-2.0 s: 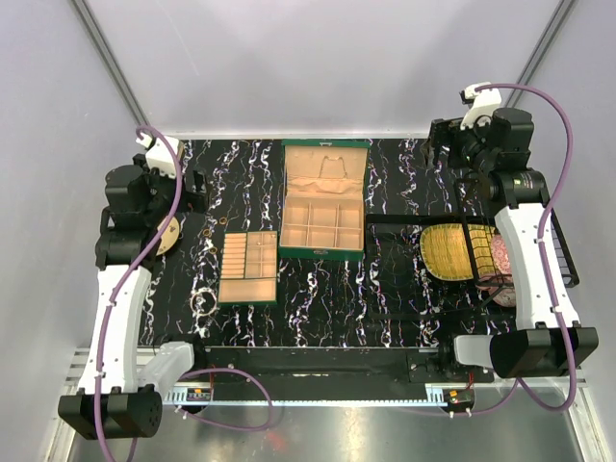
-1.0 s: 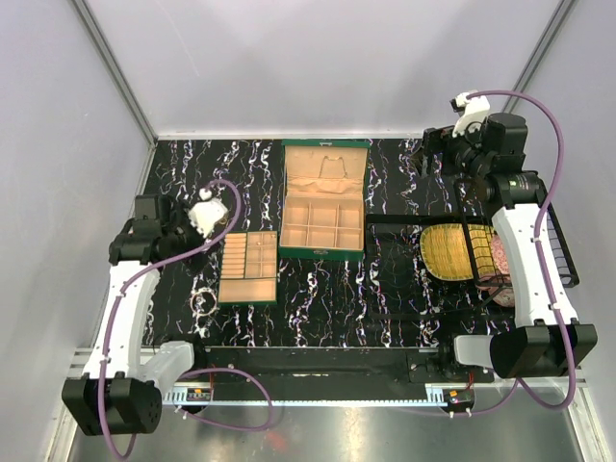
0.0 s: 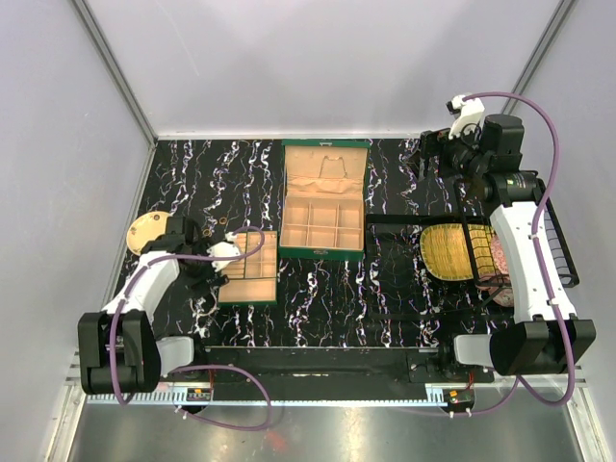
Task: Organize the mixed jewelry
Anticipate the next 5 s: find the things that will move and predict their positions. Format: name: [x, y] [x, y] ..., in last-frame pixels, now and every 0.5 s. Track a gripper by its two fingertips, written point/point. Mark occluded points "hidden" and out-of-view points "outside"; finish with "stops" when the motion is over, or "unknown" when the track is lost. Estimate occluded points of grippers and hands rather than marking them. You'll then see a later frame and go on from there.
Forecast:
silver bangle bracelet: [203, 301] [203, 300] [203, 295] [203, 272] [239, 226] [301, 207] [324, 211] [324, 212] stops
robot's left gripper: [197, 267]/[207, 292] [201, 277]/[207, 292] [202, 282]/[202, 282] [200, 263]/[200, 263] [236, 218]/[236, 218] [300, 195]/[300, 195] [322, 203]/[322, 203] [323, 200]/[323, 200] [319, 207]/[319, 207] [323, 208]/[323, 208] [323, 210]/[323, 211]

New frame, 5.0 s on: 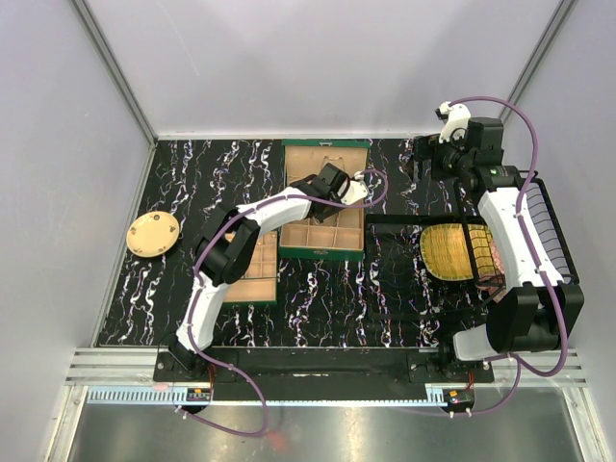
robot's left gripper: [323, 211]/[323, 211] [319, 206]/[324, 217] [296, 180]/[305, 193] [216, 193]/[230, 204] [202, 215]/[212, 221] [204, 227]/[213, 233] [206, 246]/[214, 249] [204, 243]/[212, 245] [205, 245]/[212, 247] stops

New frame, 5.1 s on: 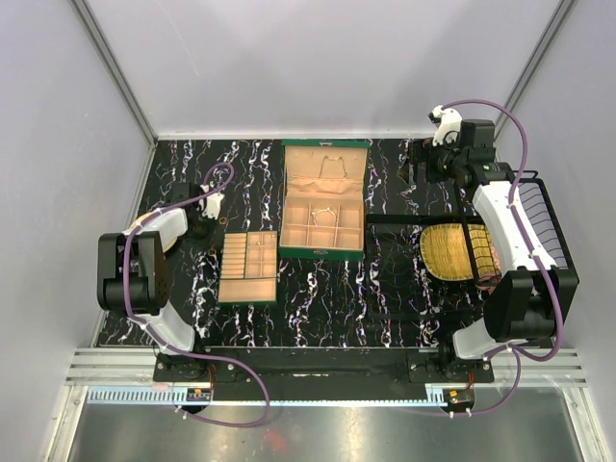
robot's left gripper: [207, 250]/[210, 251] [208, 252]/[208, 252] [216, 236]/[216, 236] [224, 235]/[224, 235] [230, 231]/[230, 231] [237, 228]/[237, 228] [238, 231]/[238, 231] stops

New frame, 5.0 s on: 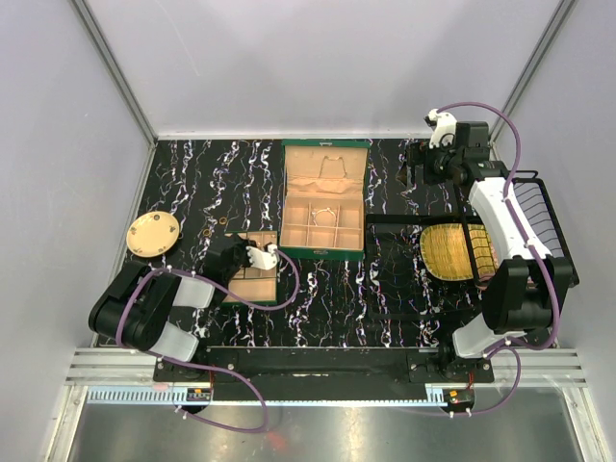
robot's left gripper: [236, 236]/[236, 236] [234, 236]/[234, 236] [235, 237]/[235, 237] [236, 238]/[236, 238] [238, 239]/[238, 239] [238, 242]/[238, 242] [235, 244]/[236, 246] [232, 228]/[234, 232] [220, 205]/[227, 211] [220, 211]/[225, 215] [216, 216]/[221, 220]

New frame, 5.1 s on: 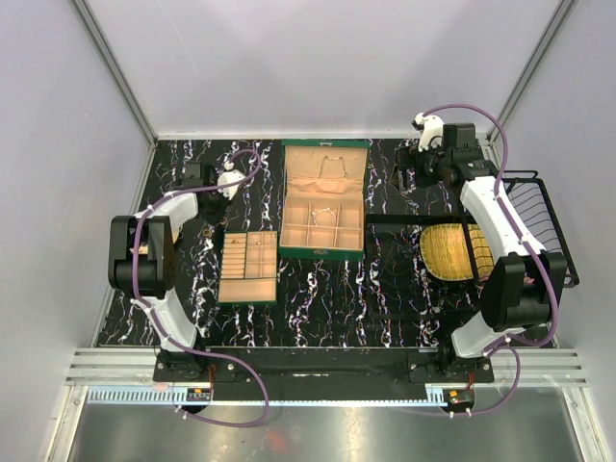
small gold ring: [222, 220] [222, 220] [222, 222] [223, 222] [225, 221] [224, 219] [222, 214] [231, 203] [249, 194] [261, 187] [264, 184]
robot's left gripper: [217, 215]/[221, 219] [219, 213]/[224, 217] [220, 215]/[225, 220] [222, 214]/[225, 217] [225, 217]/[225, 217] [225, 219]/[225, 219] [220, 213]/[220, 213] [218, 193]/[218, 193] [248, 184]/[248, 184] [261, 188]/[261, 188] [262, 182]/[262, 182]
robot's right gripper: [391, 181]/[418, 173] [392, 181]/[419, 173] [392, 181]/[419, 173] [393, 182]/[420, 174] [392, 183]/[419, 175] [392, 183]/[419, 175] [392, 183]/[419, 175] [380, 185]/[405, 176] [326, 187]/[345, 174] [291, 191]/[306, 181] [270, 194]/[282, 185]

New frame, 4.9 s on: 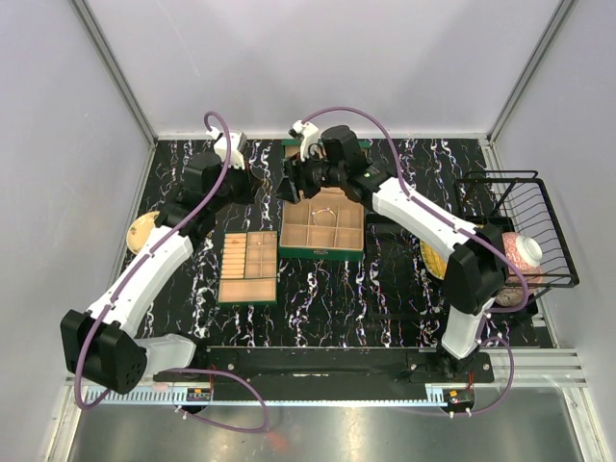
small gold ring: [264, 184] [264, 185] [263, 187] [263, 189] [262, 189] [263, 190] [264, 190] [277, 197] [280, 209] stops
robot's left gripper: [262, 182]/[262, 182] [262, 184]/[262, 184] [261, 187]/[261, 187] [261, 186]/[261, 186] [261, 188]/[261, 188] [261, 189]/[261, 189] [259, 187]/[259, 187] [258, 186]/[268, 194] [271, 199]/[274, 213] [274, 203]/[275, 212] [277, 205]/[278, 214]
robot's right gripper: [274, 195]/[286, 187] [267, 188]/[276, 181] [265, 187]/[273, 180] [263, 191]/[269, 186] [264, 189]/[267, 187] [263, 191]/[264, 190] [266, 191]/[266, 191] [280, 196]/[280, 196] [283, 211]/[283, 211] stops

